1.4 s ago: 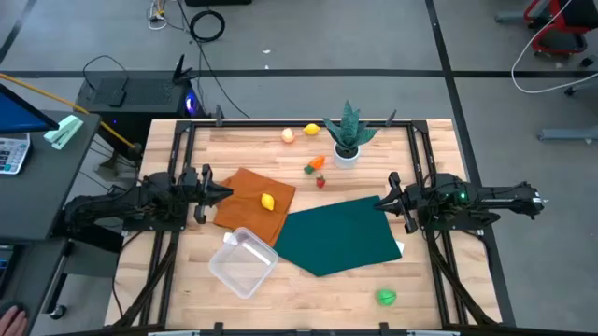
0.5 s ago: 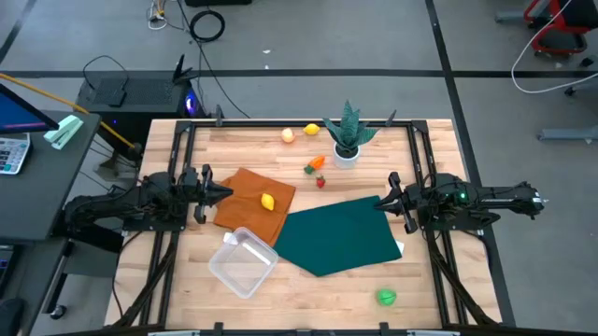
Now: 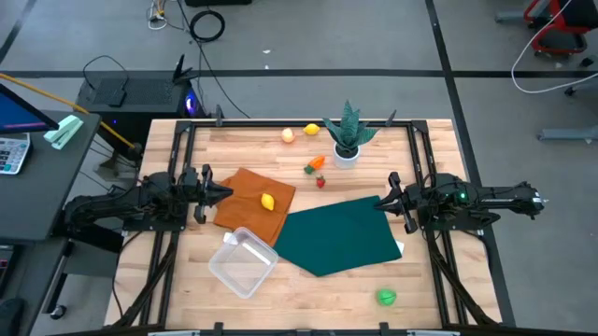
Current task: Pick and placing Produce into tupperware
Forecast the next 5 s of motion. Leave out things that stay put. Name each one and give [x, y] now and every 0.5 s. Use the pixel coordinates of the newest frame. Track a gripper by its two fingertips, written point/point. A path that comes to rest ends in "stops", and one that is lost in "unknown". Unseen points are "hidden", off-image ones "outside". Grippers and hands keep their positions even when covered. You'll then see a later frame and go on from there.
robot's left gripper: [233, 191]/[233, 192] [233, 191]/[233, 192] [233, 191]/[233, 192] [233, 191]/[233, 192] [233, 190]/[233, 192] [228, 170]/[229, 171] [222, 159]/[223, 159] [206, 142]/[206, 142] [200, 138]/[200, 138] [188, 131]/[188, 131] [213, 135]/[213, 136]
robot's right gripper: [373, 208]/[373, 208] [374, 208]/[374, 208] [373, 208]/[373, 208] [374, 208]/[374, 208] [374, 208]/[374, 208] [379, 182]/[379, 182] [385, 178]/[385, 178] [393, 159]/[393, 159] [391, 132]/[391, 132] [373, 124]/[373, 124] [371, 143]/[371, 143]

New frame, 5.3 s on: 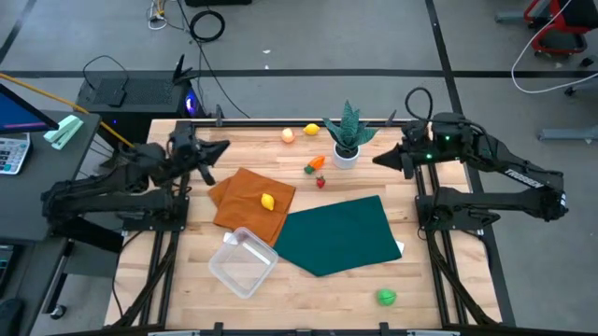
robot's left gripper: [231, 142]/[231, 142] [251, 140]/[251, 140] [256, 138]/[257, 139] [257, 141]/[258, 141] [243, 156]/[245, 158] [238, 152]/[241, 156] stops
robot's right gripper: [372, 163]/[372, 163] [397, 207]/[397, 207] [416, 227]/[415, 226] [406, 241]/[399, 232] [398, 273]/[390, 260] [402, 301]/[396, 285] [397, 309]/[392, 292] [393, 309]/[388, 288] [387, 311]/[382, 290] stops

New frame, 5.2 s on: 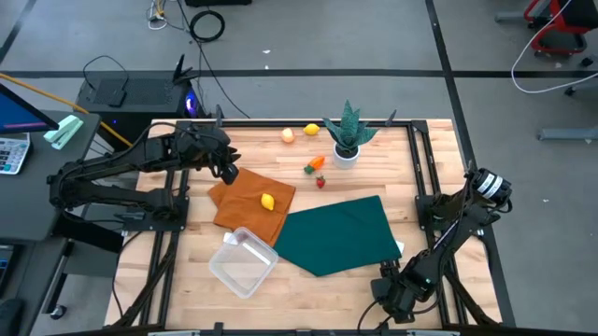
green toy cabbage: hidden hidden hidden hidden hidden [295, 213] [275, 215] [259, 226] [240, 238] [235, 250] [239, 251]
robot's left gripper: [237, 150]/[241, 154] [237, 150]/[241, 154] [237, 150]/[241, 154] [237, 150]/[241, 154] [237, 150]/[241, 154] [236, 149]/[240, 153] [234, 145]/[238, 149] [229, 145]/[233, 149] [227, 146]/[231, 150] [227, 146]/[231, 150] [222, 151]/[227, 155]
robot's right gripper: [388, 306]/[384, 288] [387, 302]/[384, 290] [370, 288]/[368, 276] [349, 263]/[346, 251] [320, 236]/[317, 224] [295, 219]/[291, 206] [272, 224]/[267, 212] [263, 231]/[258, 220] [238, 244]/[233, 232] [233, 255]/[229, 242] [234, 263]/[233, 250]

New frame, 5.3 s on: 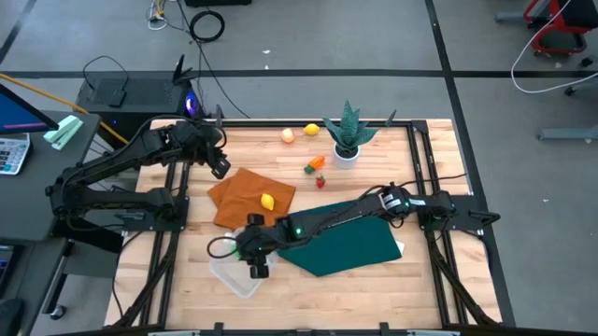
green toy cabbage: [242, 252] [248, 255] [249, 259] [249, 261] [253, 263] [255, 264] [255, 264] hidden hidden [263, 258] [263, 258]
robot's left gripper: [222, 151]/[226, 155] [222, 151]/[226, 155] [222, 151]/[226, 155] [221, 152]/[226, 156] [221, 152]/[226, 156] [221, 152]/[226, 156] [221, 152]/[226, 156] [221, 152]/[225, 156] [222, 152]/[226, 156] [229, 160]/[236, 164] [247, 184]/[258, 191]
robot's right gripper: [240, 255]/[240, 243] [247, 261]/[245, 249] [247, 267]/[245, 255] [249, 266]/[248, 255] [251, 270]/[248, 258] [251, 271]/[248, 258] [251, 272]/[248, 257] [246, 252]/[244, 236] [287, 216]/[287, 213] [318, 224]/[319, 219] [327, 234]/[333, 222]

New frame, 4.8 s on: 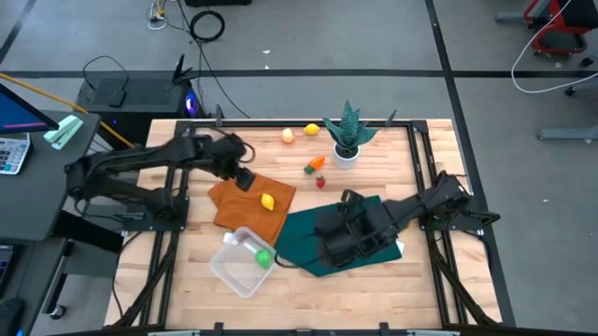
robot's left gripper: [242, 172]/[252, 178] [257, 190]/[268, 200] [261, 188]/[274, 199] [257, 193]/[276, 201] [256, 197]/[276, 200] [259, 200]/[279, 201] [258, 199]/[277, 203] [260, 199]/[279, 203] stops
robot's right gripper: [325, 229]/[329, 219] [331, 233]/[341, 218] [329, 228]/[345, 212] [342, 218]/[358, 204] [369, 209]/[385, 196] [370, 214]/[384, 200] [365, 216]/[379, 203] stops

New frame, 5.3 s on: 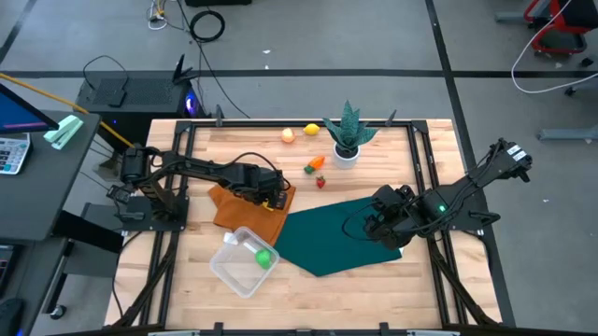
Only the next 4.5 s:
robot's left gripper: [264, 199]/[276, 203] [274, 199]/[284, 204] [282, 198]/[290, 206] [260, 220]/[267, 231] [239, 243]/[249, 253] [237, 251]/[248, 258] [241, 251]/[252, 258] [243, 248]/[255, 256] [243, 247]/[256, 256] [251, 241]/[264, 250]

